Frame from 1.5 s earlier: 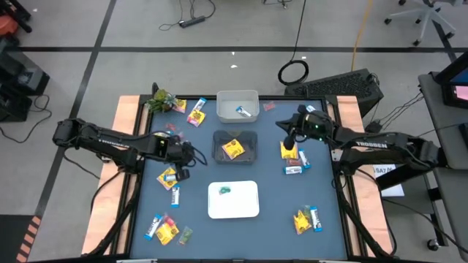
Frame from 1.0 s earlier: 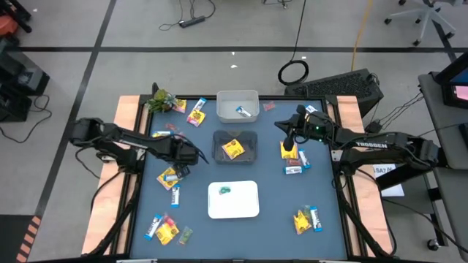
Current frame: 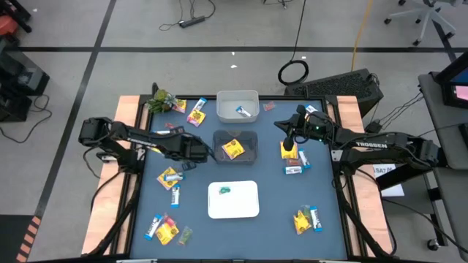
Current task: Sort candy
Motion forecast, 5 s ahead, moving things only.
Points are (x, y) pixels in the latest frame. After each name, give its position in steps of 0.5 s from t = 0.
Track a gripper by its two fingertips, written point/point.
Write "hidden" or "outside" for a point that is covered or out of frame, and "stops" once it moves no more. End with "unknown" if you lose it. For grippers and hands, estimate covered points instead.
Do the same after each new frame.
robot's left gripper: (188, 145)/(188, 145) (215, 139)/(215, 139) (232, 145)/(232, 145) (231, 143)/(231, 146) (220, 138)/(221, 143) (198, 166)/(198, 171) (182, 175)/(182, 180) (181, 172)/(181, 178) (178, 166)/(181, 176) (172, 167)/(178, 175) (176, 168)/(179, 172)

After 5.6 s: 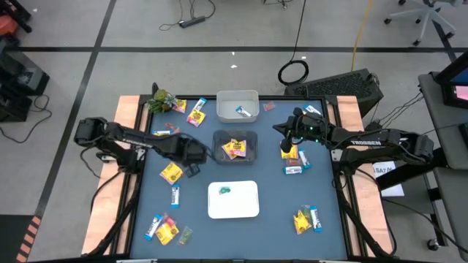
blue and white candy stick: hidden (220, 112) (230, 109) stops
robot's left gripper: (190, 153)/(191, 156) (218, 113)/(219, 116) (227, 103)/(228, 105) (226, 103)/(228, 106) (226, 96)/(229, 102) (210, 122)/(212, 127) (185, 153)/(186, 158) (177, 168)/(180, 176) (172, 171)/(174, 180) (180, 169)/(180, 170) (216, 146)/(216, 147)

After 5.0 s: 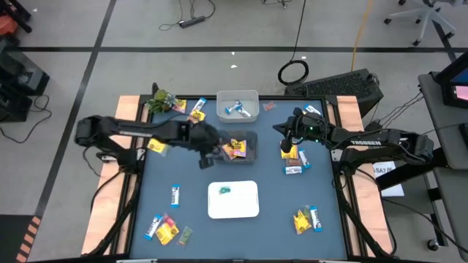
red wrapped gummy: (269, 106) (269, 106) (269, 106) (269, 106) (269, 106) (269, 106) hidden hidden hidden (245, 160) (242, 179)
robot's left gripper: (216, 146)/(216, 147) (230, 143)/(230, 144) (230, 141)/(231, 148) (234, 140)/(235, 148) (223, 137)/(224, 145) (213, 124)/(215, 133) (211, 123)/(214, 131) (208, 125)/(210, 133) (207, 126)/(209, 134) stops
robot's right gripper: (273, 127)/(273, 127) (273, 127)/(273, 127) (273, 126)/(273, 126) (288, 122)/(288, 122) (307, 125)/(311, 124) (279, 112)/(285, 109) (270, 106)/(276, 103) (273, 103)/(274, 102) (273, 102)/(273, 102) (251, 143)/(251, 143) (242, 185)/(242, 184)

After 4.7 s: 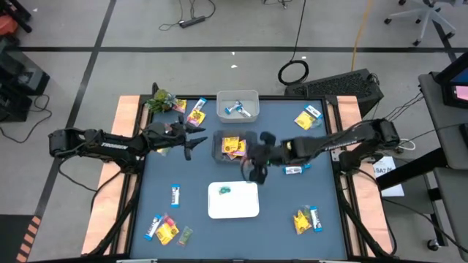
red wrapped gummy: (245, 160) (240, 192) (241, 195) (241, 195) (241, 195) (241, 195) (241, 195) (241, 195) (241, 195) (238, 192) (232, 187)
crumpled yellow candy packet: (302, 222) (302, 222) (302, 222) (302, 222) (303, 222) (305, 223) (307, 223) (307, 222) (299, 216) (268, 188) (236, 155)
white rectangular tray: (233, 199) (233, 199) (234, 199) (234, 199) (234, 199) (234, 199) (234, 199) (234, 199) (234, 199) (229, 198) (222, 197)
teal wrapped gummy: (224, 190) (224, 190) (224, 190) (224, 190) (224, 190) (224, 190) (224, 190) (224, 190) (224, 190) (220, 190) (212, 191)
robot's right gripper: (247, 159)/(247, 159) (243, 189)/(243, 189) (242, 192)/(242, 189) (250, 194)/(251, 189) (291, 213)/(291, 212) (302, 220)/(303, 220) (304, 226)/(311, 219) (304, 221)/(309, 214) (304, 215)/(304, 215) (262, 183)/(262, 183) (236, 144)/(236, 144)

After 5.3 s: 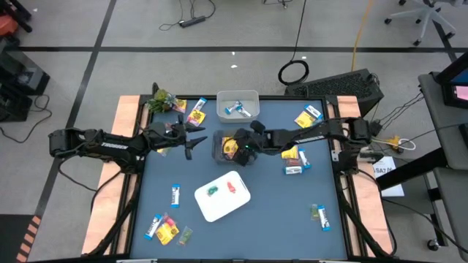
red wrapped gummy: (231, 187) (231, 187) (231, 187) (232, 187) (233, 187) (237, 185) (242, 187) (243, 188) stops
crumpled yellow candy packet: (232, 148) (235, 148) hidden (243, 148) stops
white rectangular tray: (222, 197) (222, 197) (222, 197) (223, 196) (223, 195) (225, 187) (227, 181) (228, 181) (228, 181) (229, 183) (231, 186)
teal wrapped gummy: (212, 191) (212, 191) (212, 191) (212, 190) (213, 189) (219, 178) (227, 171) (230, 171) (230, 171) (227, 173) (225, 176)
robot's left gripper: (206, 129)/(207, 137) (206, 129)/(207, 137) (206, 129)/(207, 137) (205, 129)/(207, 137) (205, 128)/(207, 136) (205, 128)/(207, 136) (205, 128)/(207, 136) (209, 150)/(209, 156) (205, 171)/(205, 171) (205, 183)/(205, 183) (206, 191)/(206, 191)
robot's right gripper: (238, 141)/(238, 141) (232, 157)/(233, 152) (227, 169)/(227, 168) (243, 178)/(243, 178) (236, 176)/(236, 176) (246, 178)/(246, 178) (247, 176)/(247, 176) (249, 181)/(249, 181) (260, 192)/(260, 192) (255, 180)/(255, 180) (256, 183)/(256, 183)

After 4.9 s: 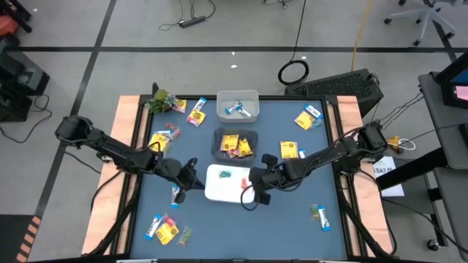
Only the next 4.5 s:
blue and white candy stick: (175, 196) (175, 196) (175, 196) (175, 196) (175, 196) (175, 197) (175, 200) (176, 204) (178, 208) (178, 209)
robot's left gripper: (205, 189)/(205, 189) (207, 197)/(207, 197) (204, 197)/(204, 198) (180, 202)/(180, 202) (173, 188)/(177, 193) (171, 182)/(178, 188) (177, 184)/(180, 189) (184, 190)/(184, 190) (179, 202)/(177, 210) (181, 204)/(177, 214)
robot's right gripper: (255, 181)/(255, 181) (258, 187)/(258, 187) (267, 182)/(267, 182) (276, 173)/(276, 173) stops

